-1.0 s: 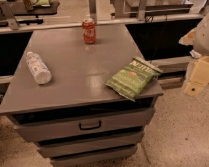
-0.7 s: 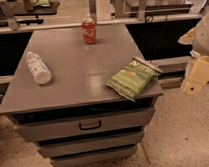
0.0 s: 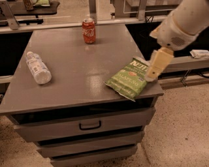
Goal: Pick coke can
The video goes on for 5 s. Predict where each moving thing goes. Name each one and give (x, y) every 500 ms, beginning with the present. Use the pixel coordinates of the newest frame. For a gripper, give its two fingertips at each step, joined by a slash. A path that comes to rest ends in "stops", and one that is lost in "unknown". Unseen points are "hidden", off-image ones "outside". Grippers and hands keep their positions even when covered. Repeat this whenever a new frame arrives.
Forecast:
red Coca-Cola can: (89, 31) (89, 31) (89, 31) (89, 31) (89, 31) (89, 31) (89, 31) (89, 31) (89, 31) (89, 31) (91, 27)
robot gripper: (148, 80)/(148, 71) (126, 68)/(126, 60) (118, 65)/(119, 56) (109, 60)/(110, 51) (95, 51)/(98, 42) (92, 45)/(94, 36) (87, 40)/(90, 31) (81, 38)/(85, 29) (76, 38)/(82, 28) (81, 33)/(84, 28) (86, 30)/(88, 24)

